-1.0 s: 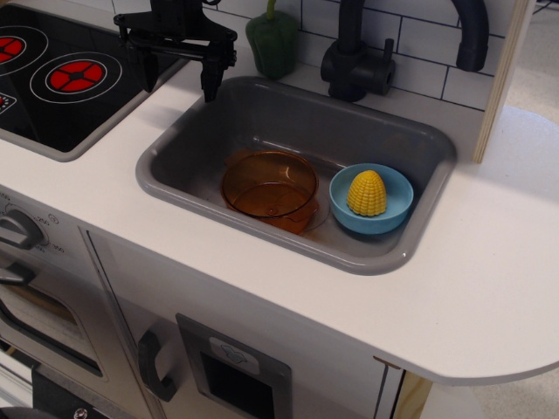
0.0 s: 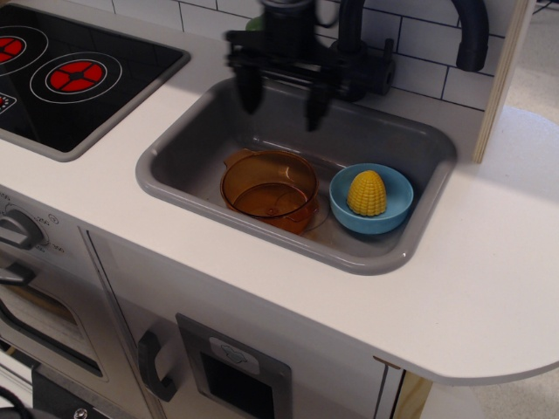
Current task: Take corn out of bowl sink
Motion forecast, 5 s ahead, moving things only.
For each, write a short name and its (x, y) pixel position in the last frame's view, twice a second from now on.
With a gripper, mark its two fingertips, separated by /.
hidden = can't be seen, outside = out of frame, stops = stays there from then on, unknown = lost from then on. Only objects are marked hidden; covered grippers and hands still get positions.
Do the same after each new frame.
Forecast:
yellow toy corn: (367, 194) (367, 194) (367, 194) (367, 194) (367, 194) (363, 194) (363, 195) (379, 156) (354, 156) (345, 198) (342, 227)
black robot gripper: (251, 113)/(312, 130) (317, 131)/(377, 154) (346, 147)/(403, 174) (343, 158)/(399, 184) (339, 174)/(394, 200) (344, 186)/(380, 204) (345, 187)/(382, 204) (357, 152)/(397, 163) (328, 152)/(371, 161) (320, 193)/(363, 207) (317, 221)/(360, 238)

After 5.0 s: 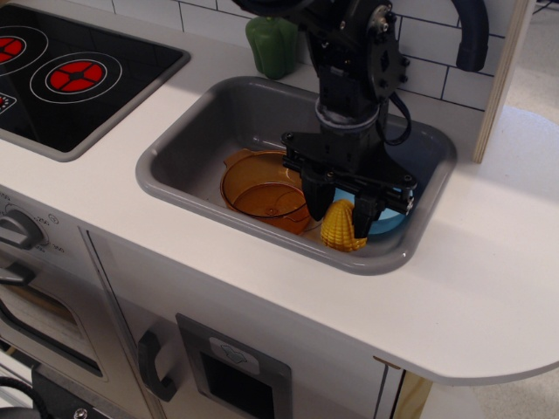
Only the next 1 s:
yellow toy corn: (342, 227) (341, 233) (339, 239)
black robot gripper: (317, 221)/(360, 238) (310, 229)/(362, 250) (303, 237)/(365, 261)

